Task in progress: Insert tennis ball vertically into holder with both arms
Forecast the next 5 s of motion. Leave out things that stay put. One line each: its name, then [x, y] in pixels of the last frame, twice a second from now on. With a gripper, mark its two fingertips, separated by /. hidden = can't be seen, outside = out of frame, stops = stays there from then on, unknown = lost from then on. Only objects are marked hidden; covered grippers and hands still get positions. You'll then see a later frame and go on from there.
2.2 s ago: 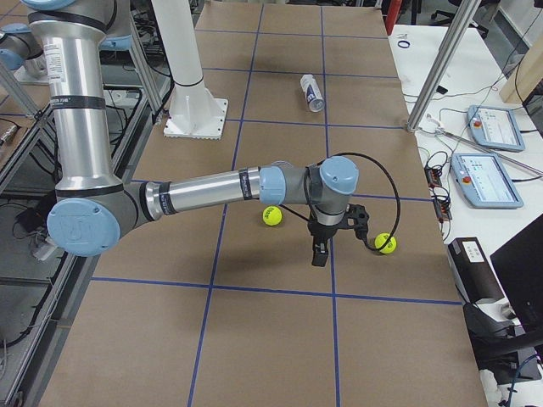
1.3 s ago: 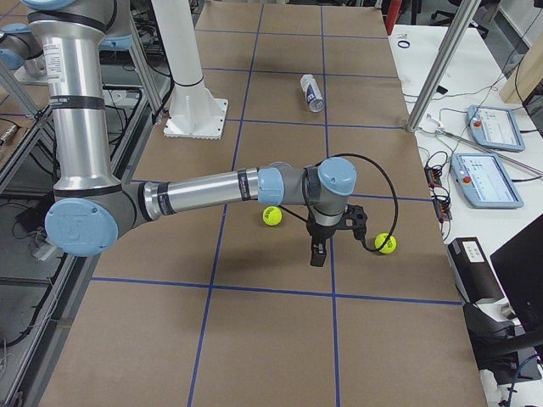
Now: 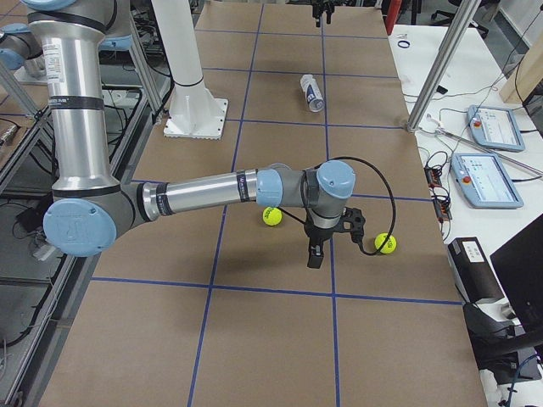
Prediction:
robot's left gripper: [327, 26]/[317, 29] [321, 46]/[310, 48] [322, 63]/[306, 67] [327, 74]/[310, 79] [326, 86]/[308, 91] [324, 93]/[306, 97] [326, 98]/[308, 102] [324, 101]/[306, 104] stops

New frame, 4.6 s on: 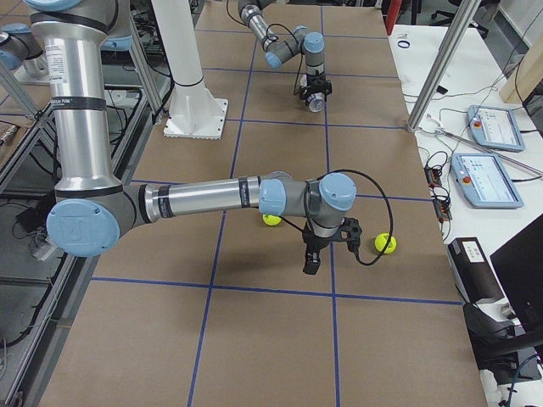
robot's left gripper: [323, 103]/[306, 106] [324, 104]/[306, 107] [323, 105]/[307, 108] [323, 104]/[308, 107] [331, 87]/[315, 92] [336, 77]/[321, 84] [336, 75]/[321, 79] [322, 78]/[307, 81] [319, 77]/[304, 79] [319, 78]/[304, 83] [316, 82]/[301, 87]
robot's right gripper: [307, 243]/[307, 270] [307, 243]/[307, 270] [307, 243]/[307, 270] [308, 242]/[308, 269] [309, 237]/[310, 264] [310, 232]/[312, 259] [308, 221]/[311, 247] [307, 201]/[309, 226] [303, 189]/[307, 212] stops

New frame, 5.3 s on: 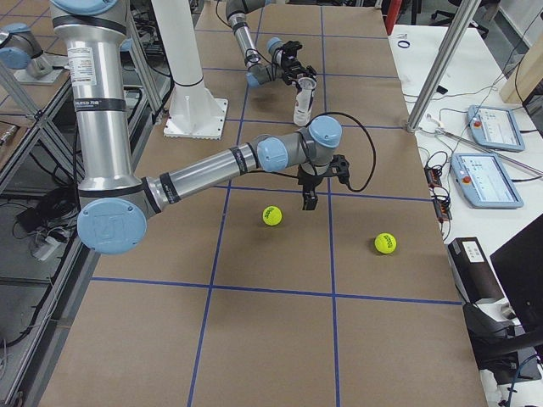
yellow tennis ball: [272, 215] [272, 215] [272, 215] [272, 215] [272, 215] [272, 215] [272, 213] [280, 188] [292, 150] [301, 117] [303, 97]
robot's right gripper: [301, 185]/[305, 208] [298, 184]/[303, 206] [292, 187]/[296, 207] [279, 197]/[284, 216] [274, 201]/[280, 220] [272, 205]/[278, 224] [272, 209]/[276, 223] [278, 192]/[282, 205] [296, 152]/[298, 165] [303, 108]/[302, 122] [304, 84]/[302, 98]

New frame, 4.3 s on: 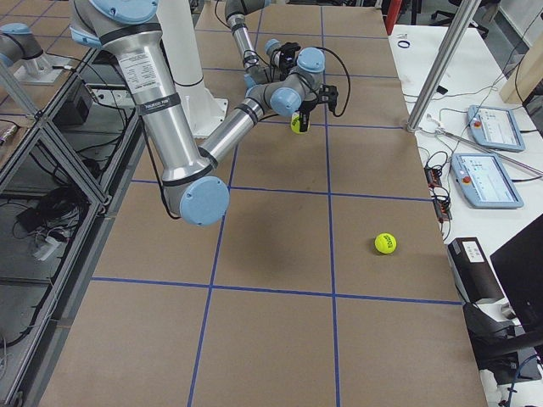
yellow tennis ball: [300, 124] [302, 104] [304, 84] [306, 71] [306, 71] [305, 74] [305, 76] [304, 79] [302, 89] [297, 108] [295, 119]
robot's right gripper: [302, 119]/[302, 132] [304, 91]/[302, 104] [307, 73]/[304, 86] [309, 65]/[306, 78] [309, 66]/[306, 79] [308, 68]/[305, 81] [308, 71]/[305, 83] [307, 72]/[305, 85] [308, 71]/[304, 87] [307, 71]/[304, 88] [317, 89]/[313, 107]

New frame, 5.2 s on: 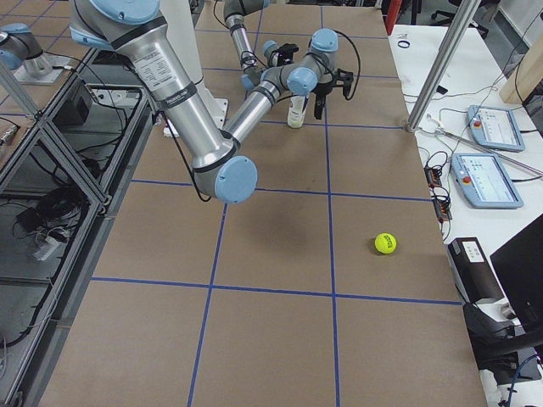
yellow tennis ball: [385, 243] [385, 243] [385, 243] [385, 243] [385, 243] [385, 243] [380, 229] [351, 168] [323, 113] [306, 85] [306, 80]
robot's right gripper: [324, 107]/[321, 125] [346, 166]/[346, 185] [364, 210]/[365, 230] [378, 231]/[381, 251] [381, 231]/[385, 250] [380, 234]/[384, 252] [382, 231]/[386, 244] [364, 166]/[364, 178] [317, 102]/[313, 114] [304, 76]/[299, 87] [305, 68]/[299, 80]

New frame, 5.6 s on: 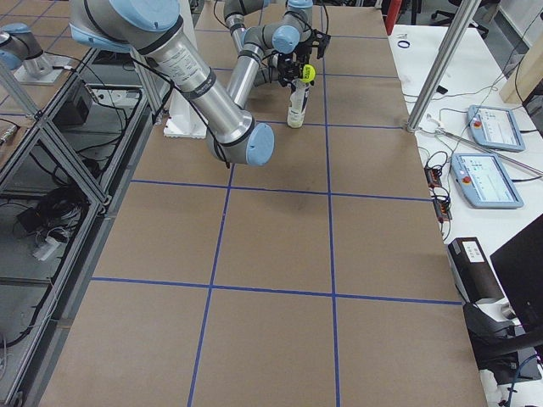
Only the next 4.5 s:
yellow tennis ball: [306, 73] [305, 75] [301, 91] [297, 108] stops
robot's left gripper: [312, 85]/[295, 90] [312, 85]/[295, 90] [312, 85]/[295, 90] [312, 85]/[295, 90] [313, 82]/[296, 87] [312, 79]/[294, 84] [311, 70]/[293, 75] [333, 56]/[320, 63] [351, 42]/[345, 50] [352, 24]/[351, 32]
robot's right gripper: [305, 68]/[300, 79] [304, 70]/[299, 80] [303, 68]/[296, 83] [300, 65]/[293, 81] [298, 64]/[291, 80] [300, 65]/[292, 82] [303, 75]/[295, 91] [313, 103]/[308, 120] [325, 134]/[324, 151] [337, 160]/[339, 178]

